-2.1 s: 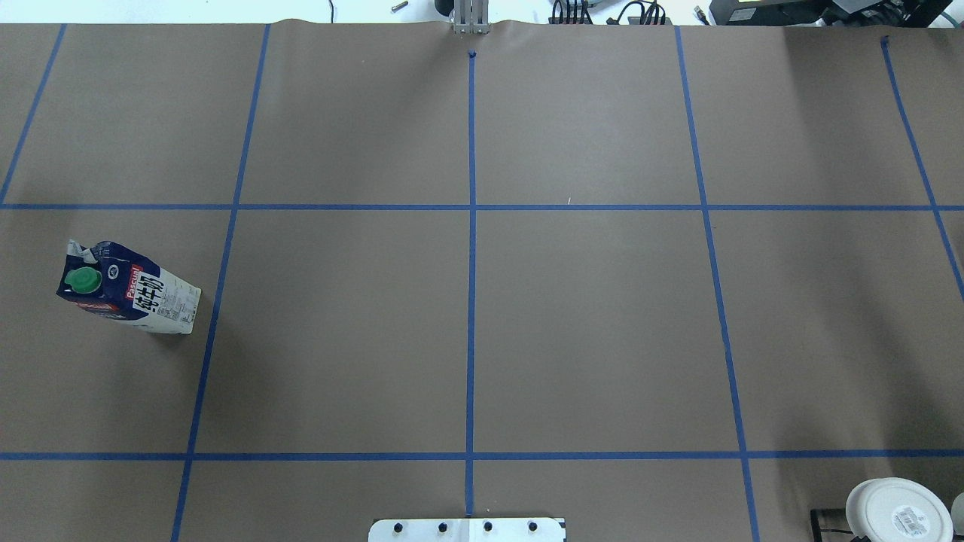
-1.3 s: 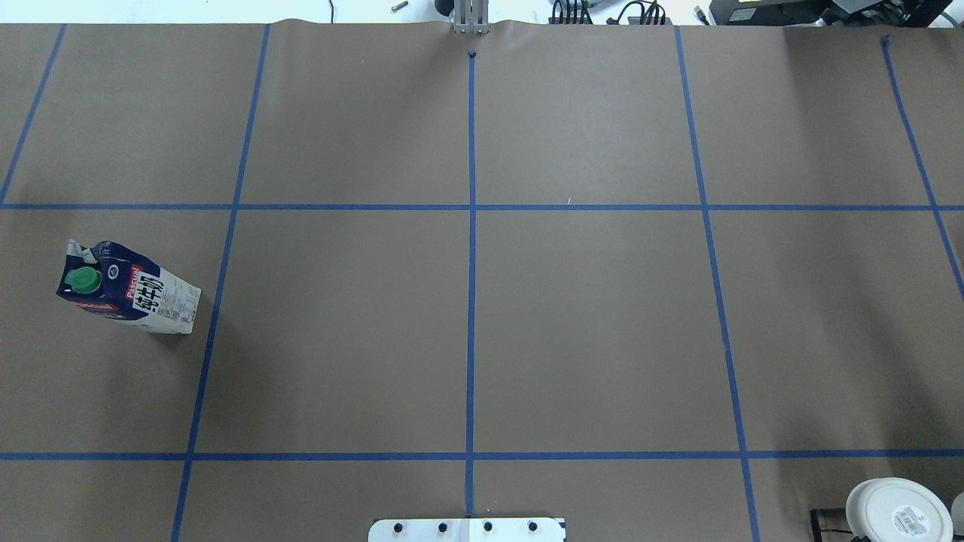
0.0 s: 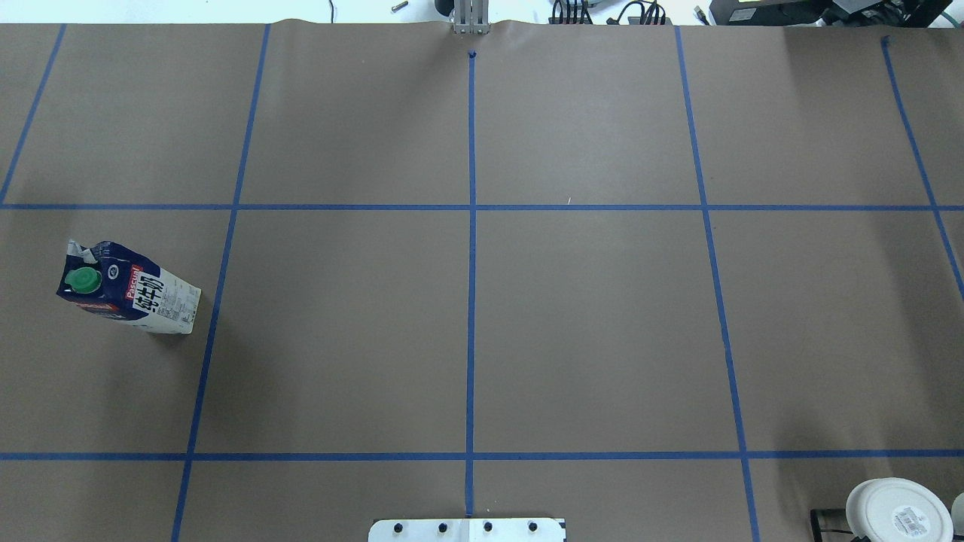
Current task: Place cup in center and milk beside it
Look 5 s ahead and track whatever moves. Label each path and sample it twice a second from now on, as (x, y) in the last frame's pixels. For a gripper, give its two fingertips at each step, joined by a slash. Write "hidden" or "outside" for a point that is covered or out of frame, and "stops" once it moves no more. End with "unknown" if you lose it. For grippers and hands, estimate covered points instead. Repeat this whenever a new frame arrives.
white mug: hidden hidden hidden hidden hidden (948, 245) (865, 166) (654, 175) (524, 184) (482, 187) (467, 188)
robot's right gripper: outside outside outside outside outside outside (883, 164)/(886, 164) (650, 178)/(653, 178) (546, 189)/(549, 189) (496, 190)/(498, 191) (470, 183)/(496, 186)

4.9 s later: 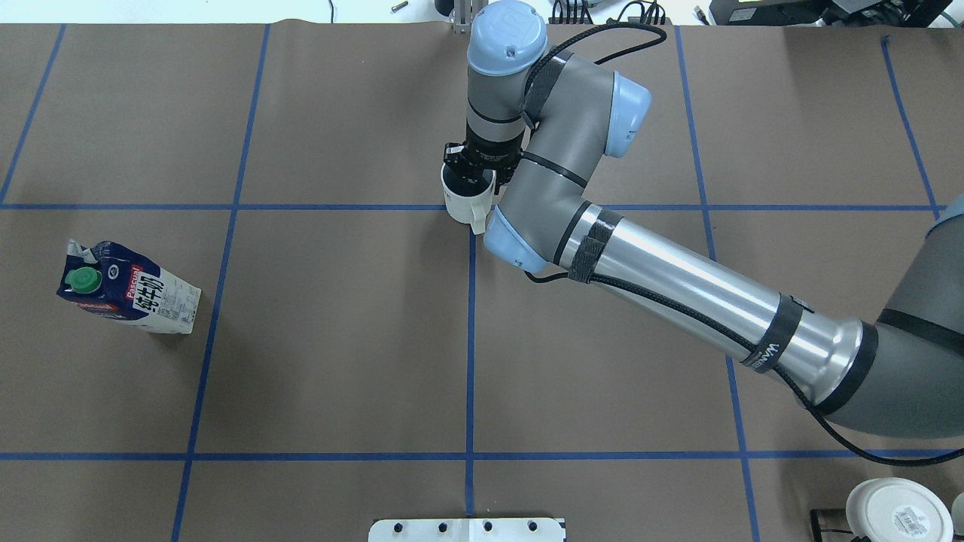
blue and white milk carton: (130, 288) (130, 288) (130, 288) (130, 288) (130, 288) (130, 288) (130, 288) (150, 280) (218, 250) (324, 219) (420, 220)
robot's left gripper: outside outside outside/(52, 264) (32, 269)/(101, 267) (50, 273)/(119, 273) (67, 273)/(135, 273) (78, 281)/(141, 282) (102, 279)/(140, 279) (187, 227)/(225, 226) (332, 197)/(366, 195) (400, 203)/(431, 203)
robot's right gripper: (482, 188)/(494, 189) (466, 167)/(519, 176) (515, 178)/(571, 188) (581, 183)/(640, 195) (701, 217)/(764, 231) (791, 241)/(857, 253) (830, 251)/(899, 259) (837, 248)/(907, 257) stops

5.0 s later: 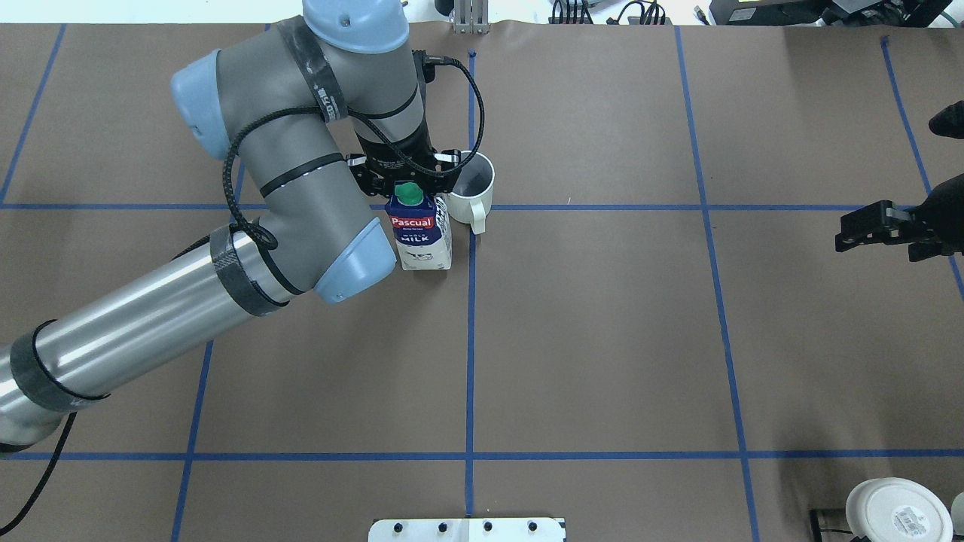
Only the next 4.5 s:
robot's left gripper: (400, 203)/(431, 203) (407, 209)/(444, 209) (331, 166)/(400, 162) (143, 176)/(213, 187) outside/(11, 196) outside outside outside outside outside
robot's right gripper: (840, 245)/(910, 254) (840, 244)/(909, 253) (844, 245)/(913, 253) (897, 242)/outside (954, 228)/outside (953, 223)/outside (949, 225)/outside (944, 226)/outside (936, 230)/outside (949, 236)/outside

